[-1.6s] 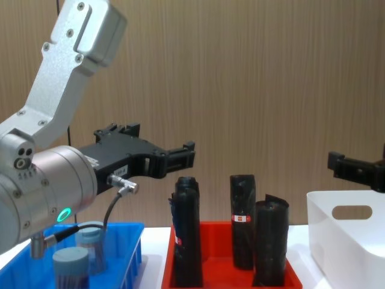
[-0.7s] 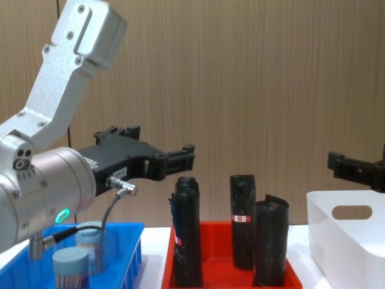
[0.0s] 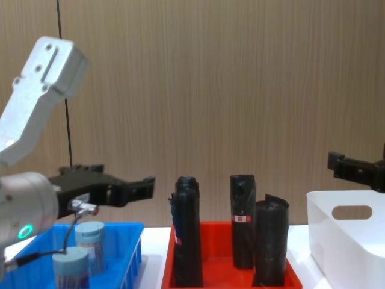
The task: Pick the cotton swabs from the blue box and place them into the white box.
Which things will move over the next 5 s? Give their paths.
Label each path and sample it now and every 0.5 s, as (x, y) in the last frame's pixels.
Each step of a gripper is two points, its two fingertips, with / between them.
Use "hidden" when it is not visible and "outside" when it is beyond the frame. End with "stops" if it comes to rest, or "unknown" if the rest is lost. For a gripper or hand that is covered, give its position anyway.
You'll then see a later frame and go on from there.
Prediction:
cotton swab jar with blue lid: (72, 275) (72, 275) (72, 275) (72, 275) (72, 275) (72, 275) (72, 269) (89, 240) (115, 214) (146, 193) (175, 186)
left gripper: (98, 170)/(149, 184) (88, 197)/(130, 208) (78, 223)/(111, 232) (67, 250)/(92, 255) (66, 253)/(91, 258) (64, 254)/(90, 259) (63, 249)/(88, 253) (79, 218)/(102, 223) (105, 190)/(127, 196) (134, 166)/(154, 175) (163, 158)/(180, 167)

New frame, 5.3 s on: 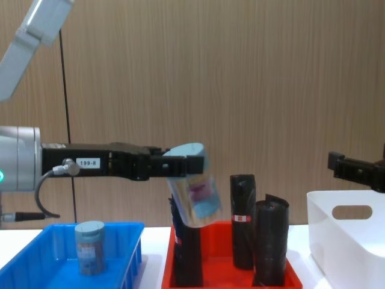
cotton swab jar with blue lid: (192, 185) (213, 178) (229, 173) (231, 172) (232, 171) (233, 170) (233, 170) (232, 170) (232, 170) (231, 171) (227, 172)
left gripper: (180, 155)/(196, 165) (199, 148)/(210, 156) (214, 141)/(221, 148) (214, 140)/(222, 147) stops
right gripper: (334, 160)/(384, 151) (331, 161)/(383, 150) (325, 163)/(376, 150) (305, 168)/(348, 150) (284, 174)/(319, 151) (263, 181)/(291, 152) (248, 184)/(276, 151) (234, 192)/(262, 155) (223, 200)/(255, 157) (214, 202)/(250, 154) (212, 197)/(244, 152)

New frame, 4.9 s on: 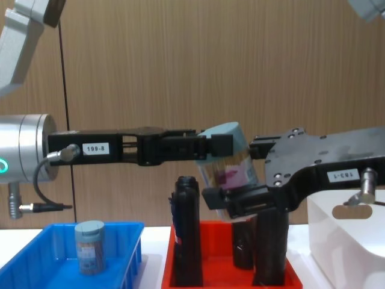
cotton swab jar with blue lid: (228, 172) (225, 171) (228, 168) (252, 162) (299, 156) (345, 154) (368, 187) (377, 264) stops
left gripper: (215, 138)/(223, 145) (210, 137)/(224, 146) (207, 137)/(224, 147) (207, 137)/(224, 147) (207, 137)/(224, 147) (207, 137)/(224, 147) (207, 137)/(224, 147) (207, 137)/(224, 147) (205, 144)/(229, 158) (203, 152)/(235, 169) (192, 152)/(229, 170)
right gripper: (212, 198)/(245, 152) (212, 191)/(241, 152) (216, 183)/(241, 151) (241, 175)/(265, 147) (288, 166)/(312, 143) (332, 163)/(357, 144) (355, 193)/(380, 177) (360, 216)/(384, 203) (349, 210)/(381, 194) (337, 204)/(377, 185) (336, 186)/(380, 171)

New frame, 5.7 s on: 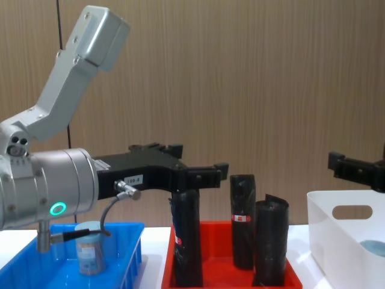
left gripper: (176, 151)/(222, 171) (159, 144)/(209, 164) (142, 134)/(196, 154) (135, 129)/(190, 149) stops
right gripper: (334, 161)/(384, 151) (334, 160)/(384, 151) (334, 160)/(384, 151) (331, 163)/(382, 153) (317, 176)/(368, 164) (294, 192)/(342, 177) (266, 211)/(313, 192) (259, 222)/(303, 205) (257, 229)/(300, 213) (252, 232)/(289, 217) (252, 230)/(283, 219)

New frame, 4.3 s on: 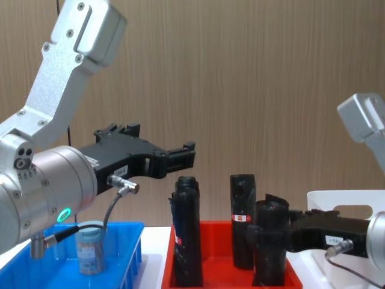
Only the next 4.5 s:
black trash bag roll: (271, 241) (270, 241) (268, 236) (267, 207) (290, 159) (338, 122) (369, 132) (376, 160) (375, 208) (380, 237)
right gripper: (253, 233)/(292, 216) (252, 231)/(286, 218) (250, 220)/(280, 209) (251, 181)/(282, 171) (278, 132)/(308, 124) (325, 96)/(356, 91) (356, 108)/(380, 103) (362, 137)/(384, 130) (355, 158)/(384, 148) (351, 163)/(384, 154)

